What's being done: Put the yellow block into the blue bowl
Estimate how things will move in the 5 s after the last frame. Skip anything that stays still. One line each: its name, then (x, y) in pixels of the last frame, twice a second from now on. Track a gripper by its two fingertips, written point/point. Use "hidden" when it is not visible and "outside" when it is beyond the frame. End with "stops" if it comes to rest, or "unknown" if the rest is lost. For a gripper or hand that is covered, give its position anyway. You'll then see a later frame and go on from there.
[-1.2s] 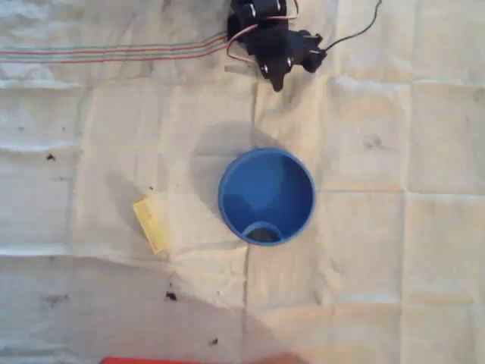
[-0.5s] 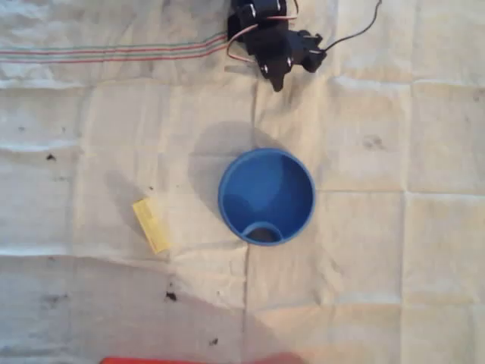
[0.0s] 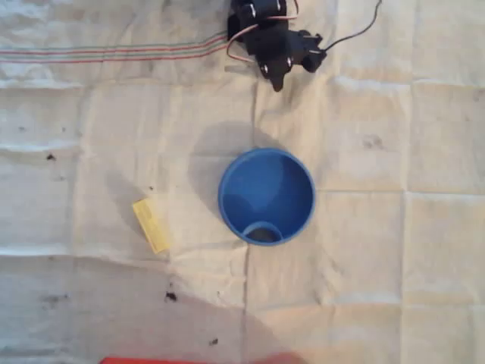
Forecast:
gripper: (274, 88)/(274, 88) (283, 96)/(283, 96) (258, 125)/(258, 125) (210, 168)/(210, 168) (179, 190)/(179, 190) (147, 212)/(147, 212) (157, 203)/(157, 203) (155, 206)/(155, 206) (150, 216)/(150, 216) (140, 223)/(140, 223) (151, 208)/(147, 215)

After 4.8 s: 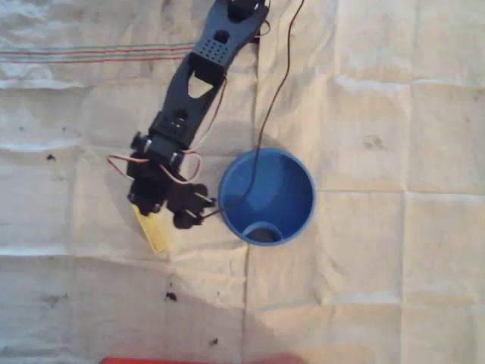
yellow block: (151, 225) (151, 225) (151, 225) (151, 225) (158, 224) (175, 219) stops
gripper: (150, 210)/(150, 211) (157, 199)/(137, 232) (154, 191)/(129, 229) (149, 194)/(125, 231) (157, 198)/(134, 235) (158, 200)/(152, 208) (158, 199)/(157, 200) (159, 198)/(139, 230) (169, 175)/(146, 215) (182, 189)/(163, 232) (186, 191)/(156, 228)

